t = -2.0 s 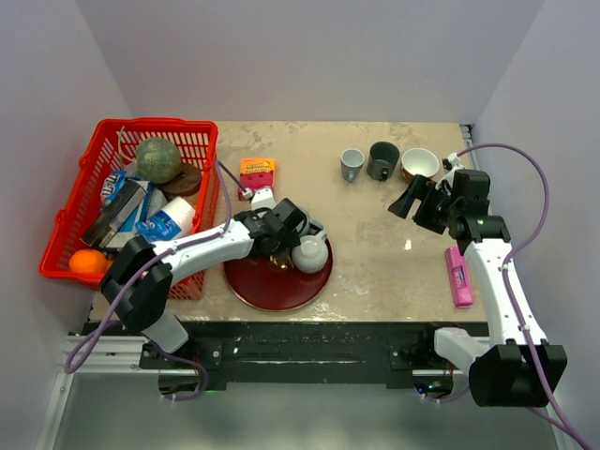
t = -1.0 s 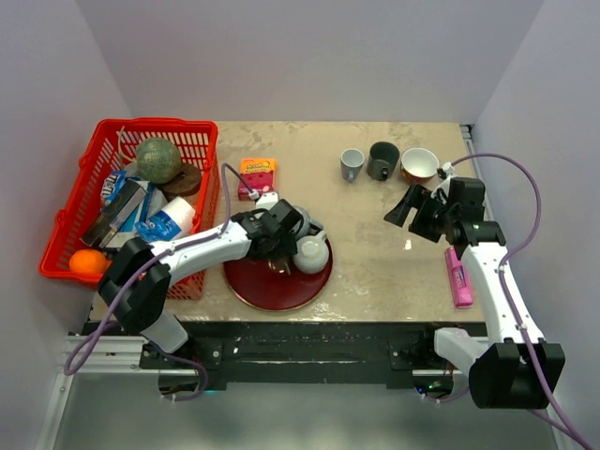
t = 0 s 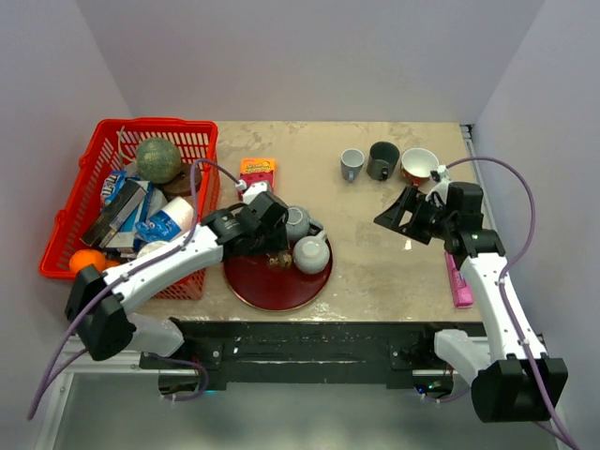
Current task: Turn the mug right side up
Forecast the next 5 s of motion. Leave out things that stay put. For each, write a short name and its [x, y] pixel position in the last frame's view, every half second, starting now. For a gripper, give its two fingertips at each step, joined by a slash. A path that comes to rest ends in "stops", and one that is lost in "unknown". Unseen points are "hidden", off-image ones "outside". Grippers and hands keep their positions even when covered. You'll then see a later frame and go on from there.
brown striped mug: hidden [302, 210] [308, 179] [308, 179] [304, 180] [341, 155] hidden hidden hidden hidden hidden
robot's left gripper: [262, 247]/[284, 243] [291, 211]/[311, 207] [302, 184]/[315, 183] [306, 185]/[317, 187] [304, 185]/[319, 191] [278, 195]/[306, 199] [266, 210]/[297, 213] [267, 216]/[298, 220] [265, 220]/[296, 225] [263, 225]/[295, 231] [262, 227]/[294, 233]
robot's right gripper: [375, 220]/[396, 229] [319, 228]/[331, 228] [312, 214]/[316, 212] [310, 203]/[309, 202] [308, 203]/[308, 203] [341, 174]/[343, 174] [439, 184]/[441, 185] [438, 200]/[440, 201] [445, 192]/[447, 193] [443, 193]/[445, 194] [435, 187]/[453, 195]

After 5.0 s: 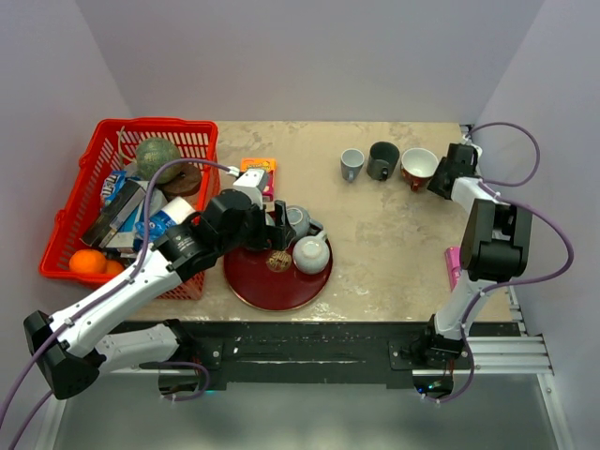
white speckled mug: [310, 254] [310, 254] [310, 254] [310, 254] [310, 254] [310, 254] [306, 255] [295, 263] [289, 267] [299, 263] [307, 264]
robot's left gripper: [262, 227]/[294, 233] [263, 229]/[295, 236] [268, 236]/[299, 243] [300, 224]/[327, 237] [310, 227]/[329, 241] [315, 229]/[329, 240] [320, 235]/[325, 239] [312, 243]/[315, 246] [305, 244]/[309, 247] [317, 238]/[321, 241] [324, 229]/[327, 233]
robot's right gripper: [437, 188]/[452, 194] [438, 171]/[467, 188] [421, 181]/[449, 197] [359, 216]/[386, 224] [368, 220]/[395, 229] [367, 223]/[395, 232] [367, 224]/[394, 232] [362, 229]/[388, 237] [343, 233]/[363, 235] [335, 232]/[345, 223] [339, 206]/[353, 221]

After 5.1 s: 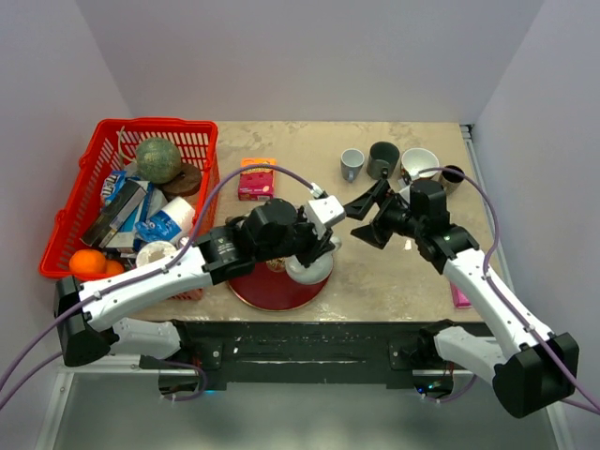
white speckled mug: [309, 264] hidden hidden hidden hidden [325, 245] [343, 222] [361, 195] [354, 198] [348, 203] [348, 205]
robot's left gripper: [330, 238]/[334, 243] [327, 246]/[330, 252] [337, 242]/[340, 248] [343, 240]/[346, 245] [345, 246]/[347, 251] [343, 237]/[358, 267] [314, 220]/[338, 247] [300, 220]/[327, 241] [298, 219]/[327, 231] [294, 231]/[321, 242] [285, 242]/[312, 252]
robot's right gripper: [338, 210]/[352, 231] [342, 219]/[354, 243] [336, 232]/[349, 257] [337, 238]/[343, 251] [338, 244]/[341, 249] [343, 236]/[345, 242] [366, 208]/[370, 212] [370, 186]/[376, 187] [363, 189]/[368, 189] [348, 202]/[353, 201] [350, 203]/[355, 202]

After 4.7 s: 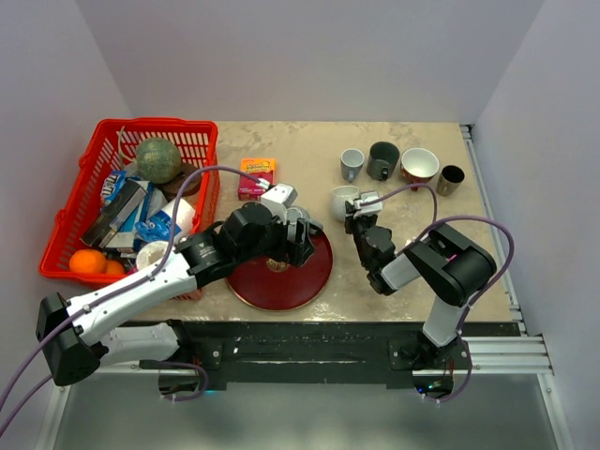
robot's left gripper: [287, 237]/[314, 248] [283, 244]/[310, 255] [279, 247]/[305, 257] [274, 247]/[300, 255] [257, 251]/[287, 258] [262, 250]/[293, 253] [282, 245]/[314, 246] [300, 226]/[331, 220] [301, 234]/[326, 215] [305, 240]/[319, 221] [306, 236]/[315, 224]
robot's right gripper: [348, 201]/[353, 200] [351, 207]/[357, 206] [349, 208]/[364, 207] [344, 193]/[371, 196] [346, 225]/[375, 227] [347, 241]/[371, 243] [355, 237]/[366, 238] [349, 222]/[369, 225] [362, 231]/[386, 238] [366, 236]/[390, 243] [366, 238]/[390, 245]

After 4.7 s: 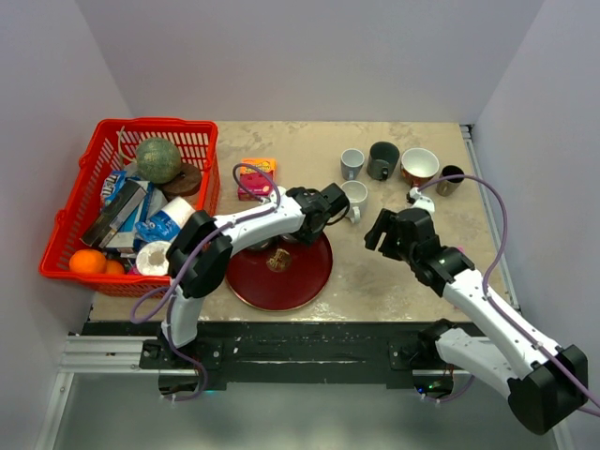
round blue-grey mug: [294, 223] hidden hidden hidden hidden [329, 215] [333, 204] [334, 200] [334, 199] stops
robot's left gripper: [307, 237]/[316, 223] [298, 244]/[307, 231] [290, 246]/[302, 231] [294, 238]/[303, 232] [298, 237]/[302, 234] [327, 239]/[332, 238] [334, 230]/[338, 230] [328, 227]/[330, 229] [330, 230]/[331, 232] [333, 226]/[334, 228] [333, 224]/[336, 228]
robot's right gripper: [366, 236]/[390, 243] [367, 240]/[390, 247] [367, 242]/[390, 249] [367, 244]/[391, 251] [366, 243]/[390, 250] [346, 255]/[366, 255] [343, 263]/[351, 250] [340, 244]/[342, 230] [337, 230]/[336, 223] [334, 226]/[333, 223] [335, 224]/[335, 223]

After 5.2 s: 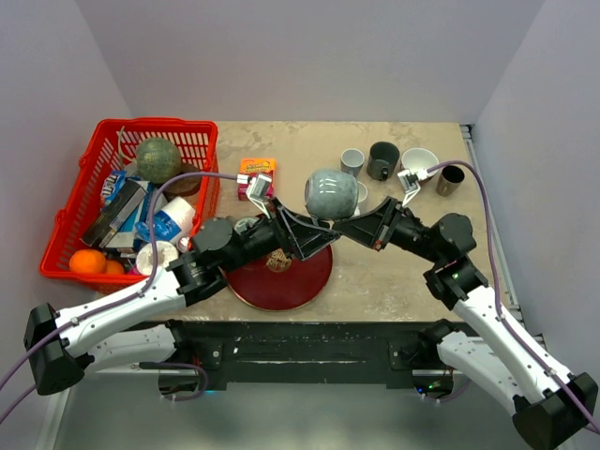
round blue-grey mug: [331, 195] [353, 187] [374, 183] [387, 199] [394, 208] stops
round teal-green mug: [253, 234] [253, 234] [253, 234] [253, 234] [253, 234] [253, 234] hidden hidden hidden [253, 234] [283, 247]
robot's left gripper: [329, 225]/[338, 233] [312, 229]/[333, 235] [277, 239]/[305, 241] [260, 248]/[293, 248] [257, 250]/[289, 251] [246, 255]/[280, 255] [228, 255]/[263, 250] [225, 252]/[257, 242] [233, 237]/[261, 220] [232, 231]/[260, 216] [260, 237]/[287, 223]
robot's right gripper: [333, 225]/[334, 224] [337, 220]/[338, 220] [380, 203]/[384, 204] [399, 214]/[404, 214] [395, 222]/[400, 222] [391, 220]/[399, 222] [382, 203]/[410, 209] [381, 200]/[409, 207] [380, 205]/[409, 211] [378, 208]/[407, 213] [377, 211]/[405, 215]

